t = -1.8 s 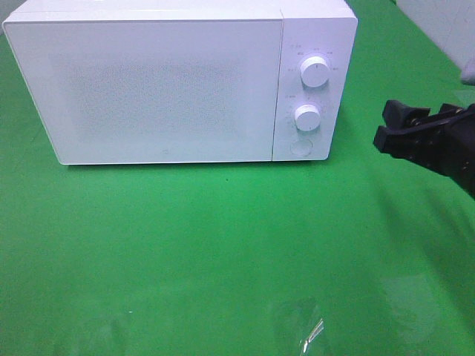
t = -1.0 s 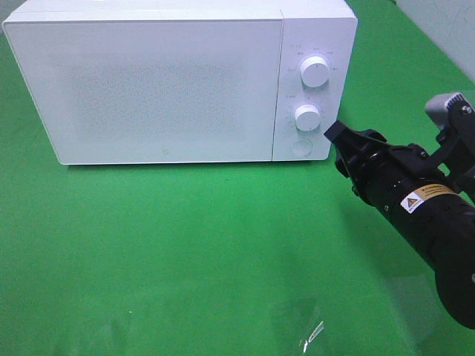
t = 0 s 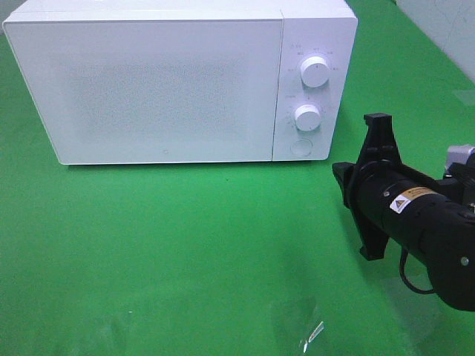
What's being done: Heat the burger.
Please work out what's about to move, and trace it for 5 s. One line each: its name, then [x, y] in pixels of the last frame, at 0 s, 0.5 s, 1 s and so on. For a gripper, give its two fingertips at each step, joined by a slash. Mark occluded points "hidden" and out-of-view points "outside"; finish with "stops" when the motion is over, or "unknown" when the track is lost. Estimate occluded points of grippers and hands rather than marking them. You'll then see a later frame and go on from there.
white microwave door: [152, 92] [152, 92] [152, 92] [152, 92] [152, 92] [152, 92] [152, 92] [147, 101] [119, 139] [85, 157] [81, 159]
black robot gripper: [337, 166]/[338, 173] [329, 155]/[330, 161] [316, 152]/[317, 158] [303, 150]/[304, 156] [301, 143]/[302, 149] [301, 144]/[301, 150] [299, 143]/[300, 149] [296, 143]/[297, 149] [295, 143]/[296, 149] [295, 143]/[296, 149] [301, 142]/[301, 148]

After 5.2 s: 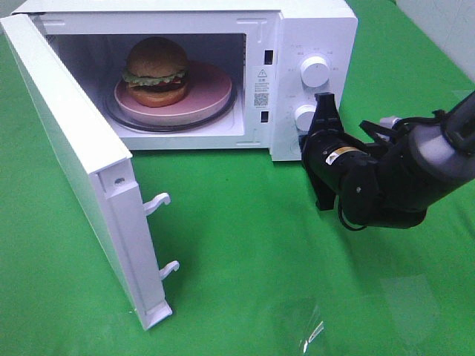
black robot gripper: [303, 141]/[304, 147] [298, 154]/[300, 159] [292, 160]/[295, 166] [292, 181]/[297, 185] [297, 189]/[304, 191] [301, 171]/[307, 174] [305, 140]/[307, 147] [295, 127]/[300, 147] [282, 119]/[291, 156] [243, 106]/[253, 145] [214, 102]/[223, 139]

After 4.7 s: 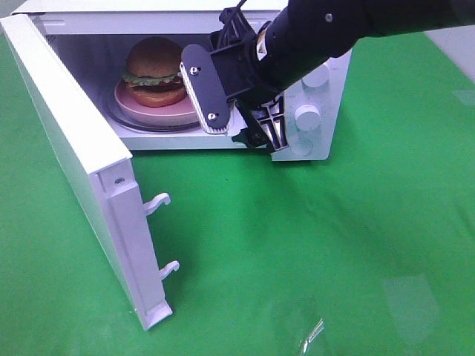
pink plate: [174, 93] [174, 93] [174, 93] [174, 93] [174, 93] [174, 93] [174, 93] [175, 94] [176, 99] [176, 105] [176, 110]
burger with lettuce: [156, 72] [156, 72] [156, 72] [156, 72] [156, 72] [156, 72] [156, 72] [160, 73] [162, 77] [160, 83] [158, 90]
black robot gripper: [225, 100]/[235, 139] [207, 103]/[216, 139] [196, 111]/[203, 146] [189, 110]/[194, 144] [200, 108]/[206, 142] [193, 108]/[197, 142] [190, 108]/[193, 141] [186, 117]/[188, 135] [186, 125]/[187, 135] [187, 131]/[189, 139] [192, 136]/[195, 144]

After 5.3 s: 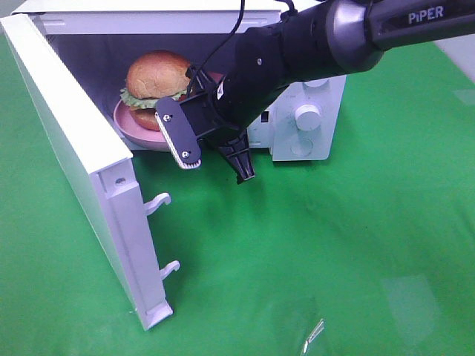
pink plate: [177, 111] [179, 113] [180, 115] [196, 118] [218, 122] [246, 125] [280, 128] [340, 132] [407, 136] [453, 141] [474, 145]
burger with lettuce: [159, 91] [159, 92] [159, 93] [176, 93] [197, 93] [225, 92] [259, 91] [322, 91] [394, 94] hidden hidden
black robot gripper: [197, 137]/[200, 145] [206, 140]/[209, 148] [215, 143]/[218, 151] [235, 147]/[238, 156] [259, 152]/[262, 161] [290, 157]/[293, 167] [324, 167]/[327, 177] [383, 169]/[385, 180] [443, 169]/[446, 179] [467, 167]/[468, 177] [474, 182]/[474, 190]

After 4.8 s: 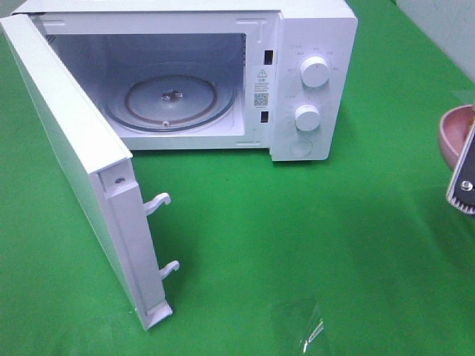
pink plate: [474, 145] hidden hidden hidden [474, 256] [474, 247] [474, 239] stops
black robot gripper: [474, 167]/[474, 176] [474, 204]/[474, 211] [474, 230]/[474, 237] [474, 241]/[474, 245] [473, 241]/[467, 247] [460, 234]/[450, 243] [458, 210]/[431, 219] [456, 214]/[422, 225] [454, 221]/[417, 234] outside outside

